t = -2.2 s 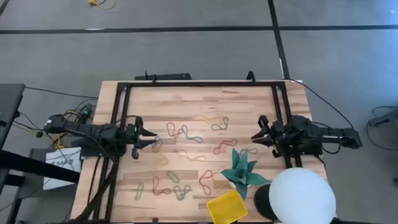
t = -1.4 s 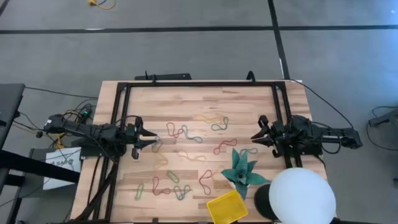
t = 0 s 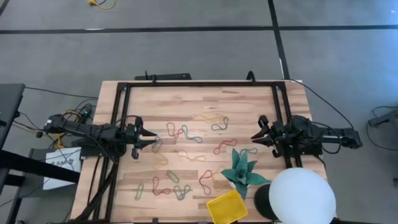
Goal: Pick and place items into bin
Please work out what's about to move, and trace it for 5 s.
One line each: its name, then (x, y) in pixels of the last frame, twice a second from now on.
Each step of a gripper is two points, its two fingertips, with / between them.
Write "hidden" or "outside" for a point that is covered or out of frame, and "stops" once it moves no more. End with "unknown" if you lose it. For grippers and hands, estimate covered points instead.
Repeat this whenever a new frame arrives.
robot's left gripper: (157, 136)/(157, 141) (157, 135)/(157, 140) (157, 135)/(157, 139) (157, 132)/(157, 136) (155, 125)/(156, 129) (145, 110)/(147, 114) (152, 112)/(154, 116) (157, 118)/(159, 123) stops
robot's right gripper: (252, 141)/(251, 139) (252, 141)/(251, 139) (252, 141)/(251, 139) (251, 138)/(250, 135) (251, 130)/(250, 127) (251, 118)/(251, 116) (236, 122)/(237, 119) (229, 135)/(230, 133) (226, 144)/(226, 142) (226, 142)/(226, 140) (225, 141)/(225, 140)

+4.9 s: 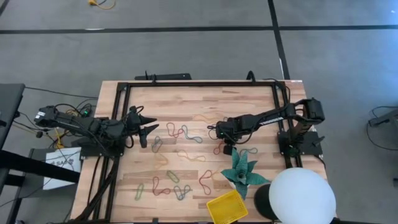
red rubber band: (225, 146) (225, 146) (224, 146) (211, 145) (198, 142) (196, 145) (198, 151) (200, 158) (211, 182) (225, 211) (223, 211)
robot's left gripper: (157, 120)/(159, 124) (157, 120)/(159, 124) (157, 120)/(159, 124) (158, 121)/(160, 125) (180, 137)/(180, 142) (196, 138)/(197, 146) (199, 135)/(200, 138) (199, 151)/(199, 151) (203, 181)/(203, 181) (224, 208)/(224, 208) (227, 207)/(227, 207)
robot's right gripper: (226, 141)/(226, 140) (222, 141)/(223, 139) (223, 142)/(224, 140) (209, 143)/(209, 143) (199, 136)/(199, 136) (198, 137)/(198, 137) (199, 137)/(199, 137) (200, 140)/(201, 136) (226, 113)/(228, 110) (234, 118)/(237, 115) (233, 126)/(236, 123)

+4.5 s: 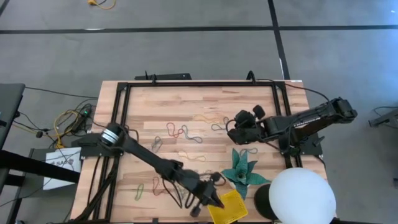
green rubber band: (248, 152) (248, 152) (248, 152) (248, 152) (248, 152) (248, 152) (248, 152) (248, 152) (248, 143) (239, 125) (220, 142)
robot's left gripper: (224, 208)/(224, 208) (227, 207)/(227, 207) (226, 203)/(223, 209) (205, 163)/(203, 169) (166, 126)/(166, 131) (154, 124)/(154, 129) stops
robot's right gripper: (234, 118)/(237, 115) (233, 126)/(236, 123) (240, 127)/(243, 124) (256, 138)/(260, 136) (257, 149)/(260, 147) (257, 150)/(260, 148) (257, 149)/(259, 148) (257, 147)/(257, 147) (262, 134)/(262, 134) (251, 114)/(251, 114) (223, 134)/(223, 134)

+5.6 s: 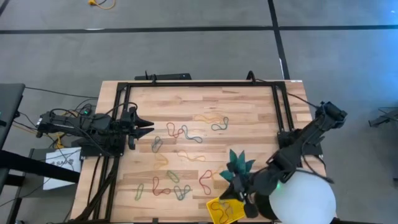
robot's left gripper: (154, 124)/(155, 128) (154, 123)/(155, 128) (154, 122)/(155, 127) (154, 120)/(154, 124) (154, 120)/(154, 124) (154, 123)/(155, 127) (158, 125)/(159, 129) (161, 128)/(162, 132) (163, 129)/(165, 133) stops
robot's right gripper: (220, 199)/(220, 199) (220, 204)/(220, 204) (225, 205)/(225, 205) (223, 201)/(223, 201) (223, 201)/(220, 198) (223, 170)/(221, 166) (220, 128)/(220, 124) (218, 122)/(218, 119) (220, 129)/(221, 124) (221, 131)/(222, 126) (218, 130)/(218, 130)

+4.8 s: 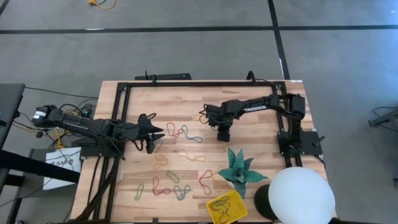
green rubber band: (221, 124) (212, 144) (206, 175) (211, 188) (216, 202) (215, 199) (214, 195) stops
robot's left gripper: (164, 130)/(165, 134) (165, 130)/(166, 134) (166, 130)/(167, 133) (166, 129)/(167, 133) (166, 130)/(167, 133) (166, 129)/(167, 133) (166, 130)/(168, 134) (169, 134)/(170, 138) (175, 130)/(177, 133) (179, 134)/(180, 137) (177, 133)/(178, 134)
robot's right gripper: (222, 129)/(222, 126) (207, 139)/(207, 139) (203, 183)/(203, 183) (212, 201)/(212, 201) (216, 203)/(216, 203) (226, 211)/(224, 210) (215, 198)/(214, 196) (216, 168)/(216, 167) (207, 123)/(207, 122) (203, 113)/(203, 113) (206, 114)/(206, 114)

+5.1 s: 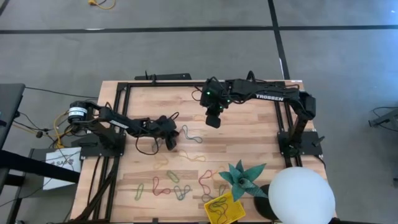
red rubber band: (175, 131) (187, 149) (204, 182) (220, 214) (218, 213) (216, 212) stops
robot's left gripper: (178, 133)/(178, 134) (184, 148)/(184, 148) (204, 190)/(204, 190) (218, 212)/(218, 212) (218, 209)/(218, 209) (218, 206)/(218, 207) (219, 200)/(218, 203) (195, 165)/(194, 171) (165, 137)/(166, 141) (193, 168)/(193, 168) (221, 185)/(221, 185)
robot's right gripper: (207, 114)/(207, 114) (215, 110)/(215, 110) (223, 100)/(223, 100) (223, 107)/(223, 107) (221, 111)/(221, 111) (221, 111)/(221, 111) (221, 112)/(221, 111) (228, 111)/(228, 110) (235, 115)/(235, 115) (238, 125)/(238, 124) (238, 122)/(238, 121)

